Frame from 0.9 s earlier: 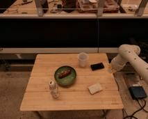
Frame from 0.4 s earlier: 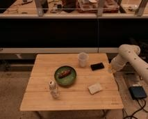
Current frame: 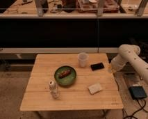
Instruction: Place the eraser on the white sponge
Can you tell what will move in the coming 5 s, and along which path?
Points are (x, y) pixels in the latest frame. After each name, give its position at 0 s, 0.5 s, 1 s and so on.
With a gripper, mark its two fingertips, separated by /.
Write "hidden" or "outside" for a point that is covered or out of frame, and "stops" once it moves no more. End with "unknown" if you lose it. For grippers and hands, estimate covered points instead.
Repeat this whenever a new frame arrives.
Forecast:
robot's right gripper: (110, 72)/(108, 71) (109, 72)/(108, 71) (109, 70)/(108, 69) (108, 62)/(106, 59) (108, 66)/(101, 56) (106, 69)/(99, 57) (105, 70)/(99, 59) (104, 69)/(97, 59) (102, 69)/(96, 61) (100, 67)/(98, 64) (101, 66)/(100, 65)

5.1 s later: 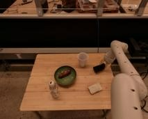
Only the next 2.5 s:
black eraser: (99, 68) (105, 76) (103, 86) (101, 85) (97, 85) (95, 87)
robot's right gripper: (102, 66)/(101, 65) (107, 73)/(107, 72) (105, 82)/(105, 81) (103, 81)/(102, 80) (100, 82)/(99, 81) (100, 86)/(95, 80)

